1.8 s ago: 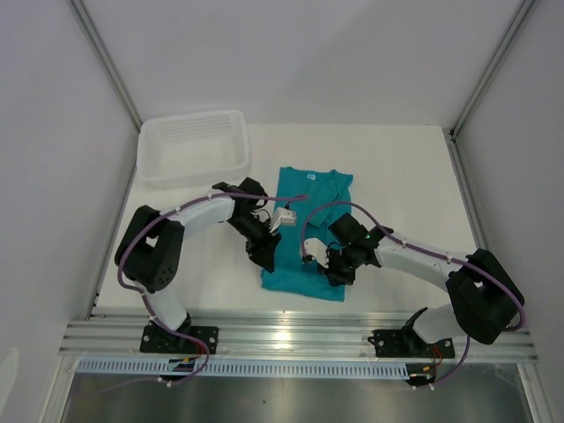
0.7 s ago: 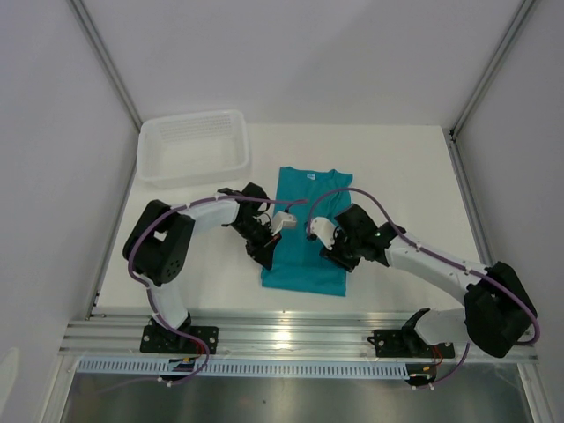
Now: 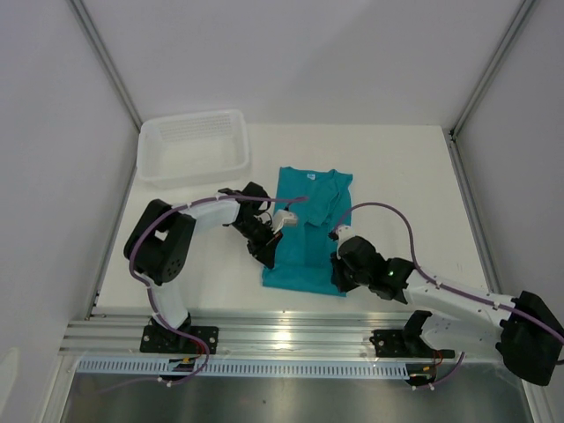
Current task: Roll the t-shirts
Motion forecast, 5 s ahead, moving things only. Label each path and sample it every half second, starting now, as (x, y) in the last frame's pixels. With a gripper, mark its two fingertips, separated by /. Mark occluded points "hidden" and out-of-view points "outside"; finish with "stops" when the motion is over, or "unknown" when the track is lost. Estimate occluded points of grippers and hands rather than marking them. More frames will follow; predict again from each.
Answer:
robot's left gripper: (273, 267)/(273, 267) (275, 260)/(276, 261) (271, 256)/(273, 259) (264, 247)/(266, 250) (275, 267)/(273, 282) (275, 266)/(270, 285) (271, 273)/(265, 293) (275, 270)/(272, 288) (276, 271)/(274, 282) (274, 269)/(273, 284) (269, 272)/(267, 290)
robot's right gripper: (331, 280)/(331, 280) (330, 273)/(330, 273) (334, 274)/(334, 274) (335, 274)/(335, 274) (336, 271)/(336, 271) (336, 271)/(336, 271) (337, 272)/(337, 272) (339, 273)/(339, 273) (343, 280)/(346, 281) (340, 291)/(346, 295) (344, 292)/(344, 292)

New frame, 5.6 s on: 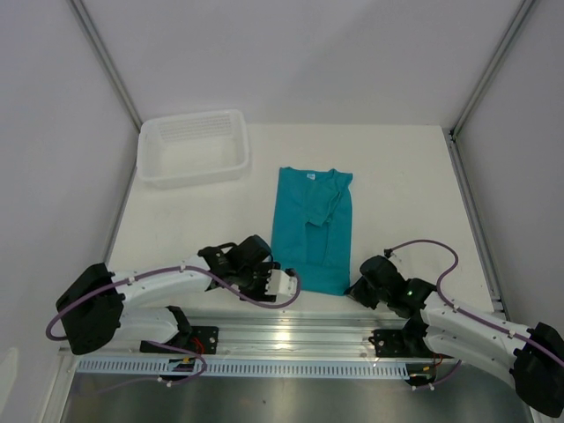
teal t-shirt: (312, 231) (312, 231) (312, 231) (311, 233) (307, 239) (304, 244) (304, 243) (304, 243) (304, 243) (304, 245) (302, 250)
robot's left gripper: (265, 281)/(263, 297) (272, 280)/(269, 297) (273, 277)/(271, 290) (272, 281)/(272, 281) (265, 291)/(265, 291) (264, 293)/(264, 293) (264, 288)/(264, 288) (263, 287)/(263, 287) (263, 287)/(263, 287) (261, 287)/(261, 287) (256, 294)/(256, 294)
robot's right gripper: (346, 292)/(346, 292) (347, 292)/(347, 292) (347, 292)/(347, 292) (347, 293)/(347, 293) (345, 303)/(345, 303) (339, 290)/(348, 292) (316, 296)/(324, 288) (312, 308)/(315, 294) (318, 307)/(320, 294) (320, 301)/(320, 301) (319, 303)/(319, 303)

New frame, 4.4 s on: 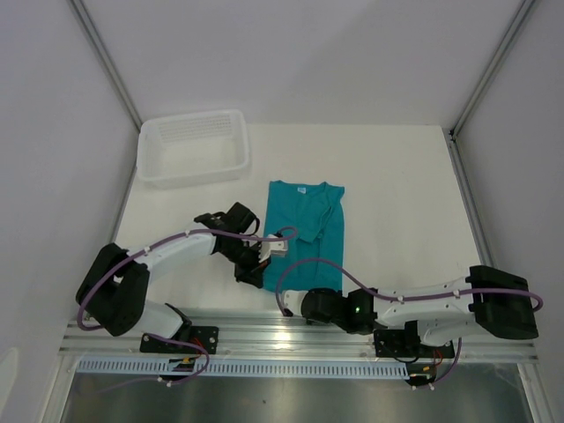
robot's left gripper: (262, 286)/(262, 286) (256, 293)/(256, 293) (257, 286)/(257, 286) (260, 277)/(260, 277) (261, 274)/(261, 274) (261, 273)/(261, 273) (259, 270)/(261, 274) (257, 249)/(259, 253) (268, 271)/(269, 273) stops
robot's right gripper: (322, 301)/(322, 300) (319, 308)/(319, 308) (319, 294)/(319, 294) (322, 288)/(323, 280) (327, 273)/(330, 264) (316, 266)/(316, 265) (323, 276)/(323, 276) (324, 274)/(324, 274) (327, 274)/(327, 274) (336, 271)/(336, 271) (329, 278)/(329, 278)

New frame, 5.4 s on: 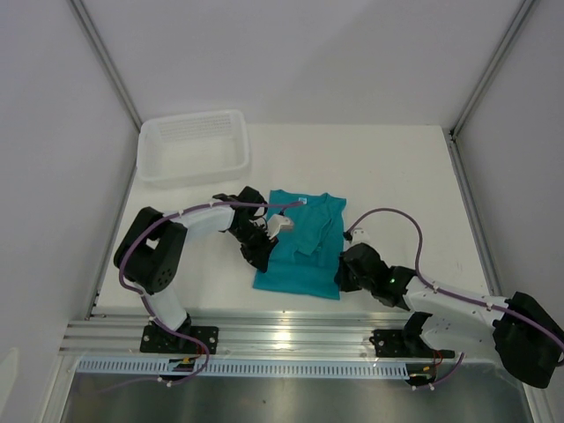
robot's left gripper: (265, 269)/(266, 271) (265, 269)/(266, 271) (264, 267)/(266, 271) (269, 254)/(270, 270) (262, 270)/(260, 287) (262, 276)/(257, 297) (265, 276)/(263, 284) (262, 276)/(261, 287) (261, 282)/(260, 286) (256, 290)/(256, 290) (256, 295)/(256, 295)
robot's right gripper: (335, 279)/(335, 279) (319, 279)/(319, 279) (323, 284)/(323, 284) (324, 283)/(324, 283) (326, 283)/(326, 283) (328, 283)/(328, 283) (332, 286)/(338, 287) (331, 292)/(340, 296) (336, 294)/(336, 294) (335, 298)/(335, 298) (332, 301)/(339, 302)

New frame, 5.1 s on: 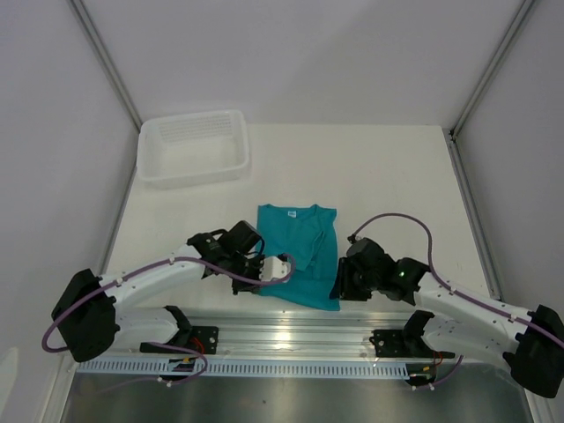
robot's left gripper: (258, 292)/(258, 292) (258, 288)/(258, 288) (257, 287)/(257, 287) (257, 286)/(257, 286) (254, 287)/(254, 287) (248, 294)/(248, 294) (255, 275)/(255, 275) (255, 269)/(255, 269) (254, 266)/(254, 266) stops
robot's right gripper: (331, 296)/(339, 297) (318, 298)/(324, 289) (317, 311)/(319, 296) (322, 309)/(323, 295) (321, 306)/(321, 306) (319, 308)/(319, 308) (321, 299)/(321, 298) (326, 281)/(328, 274) (325, 258)/(332, 250) (295, 273)/(296, 272) (291, 264)/(292, 263)

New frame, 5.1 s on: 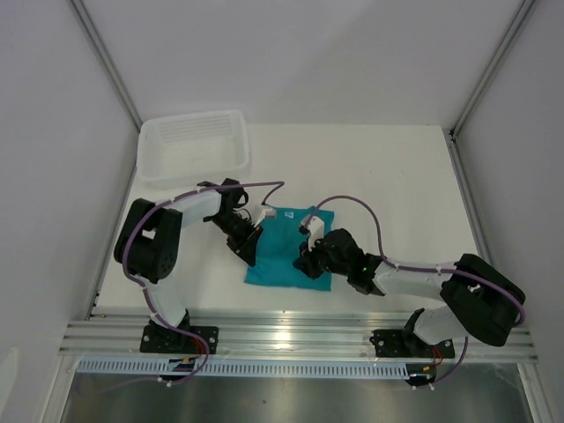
robot's left gripper: (253, 264)/(254, 265) (252, 255)/(254, 259) (262, 254)/(264, 259) (260, 261)/(262, 263) stops
robot's right gripper: (293, 264)/(294, 263) (295, 265)/(296, 264) (295, 263)/(295, 262) (295, 261)/(296, 261) (313, 256)/(314, 256) (325, 247)/(326, 247) (325, 263)/(326, 263) (312, 259)/(320, 251) (318, 292)/(320, 276) (318, 289)/(319, 272) (320, 280)/(320, 280)

